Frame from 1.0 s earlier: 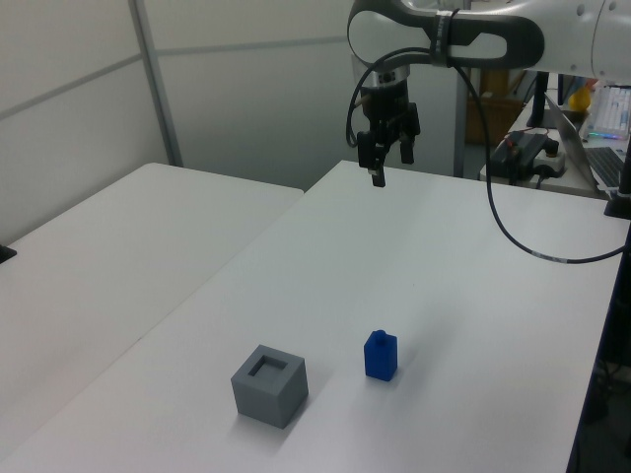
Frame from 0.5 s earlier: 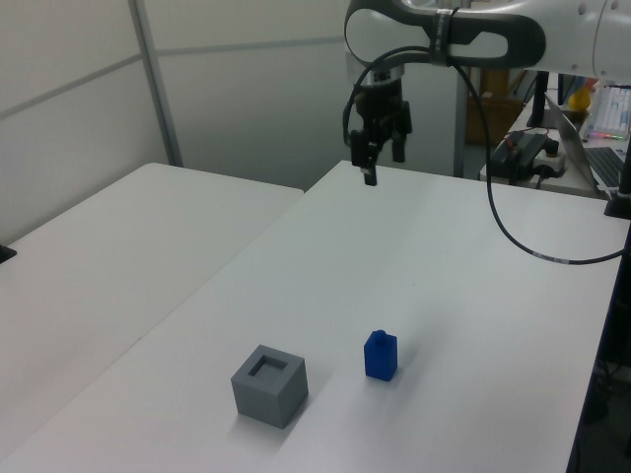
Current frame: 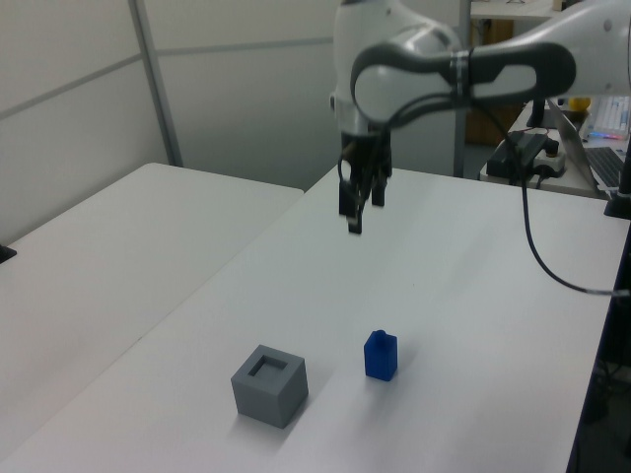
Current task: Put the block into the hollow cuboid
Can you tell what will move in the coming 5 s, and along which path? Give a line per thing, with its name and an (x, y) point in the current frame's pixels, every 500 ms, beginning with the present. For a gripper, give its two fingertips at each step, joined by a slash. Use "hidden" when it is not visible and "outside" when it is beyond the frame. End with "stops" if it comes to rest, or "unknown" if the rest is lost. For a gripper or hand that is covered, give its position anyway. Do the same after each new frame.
blue block: (381, 356) (381, 356) (381, 355) (381, 352) (367, 341) (309, 298) (259, 340) (262, 351) (265, 359) stops
gripper: (378, 206)/(357, 231) (367, 289)/(353, 320) (380, 318)/(372, 352) (394, 333)/(390, 360) (379, 327)/(376, 347) (324, 282)/(317, 299) (278, 327)/(268, 345) (279, 337)/(268, 355) (282, 344)/(272, 363) (287, 322)/(266, 355) (314, 261)/(291, 289)

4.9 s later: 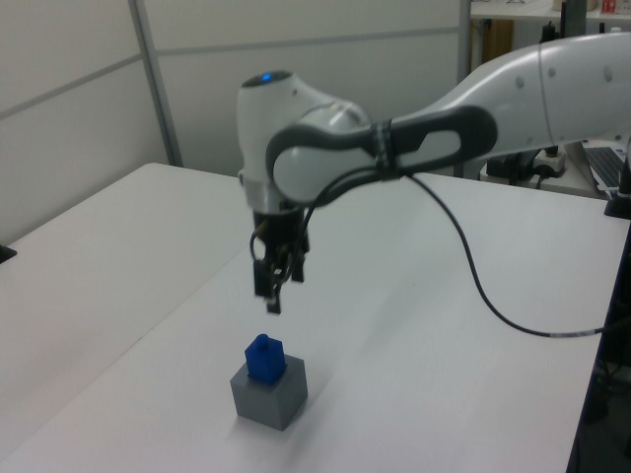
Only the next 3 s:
gripper: (296, 285)/(273, 314) (344, 228)/(320, 255) (346, 226)/(322, 255) (348, 225)/(324, 253) (348, 224)/(324, 252) (348, 223)/(324, 252) (352, 220)/(327, 247)

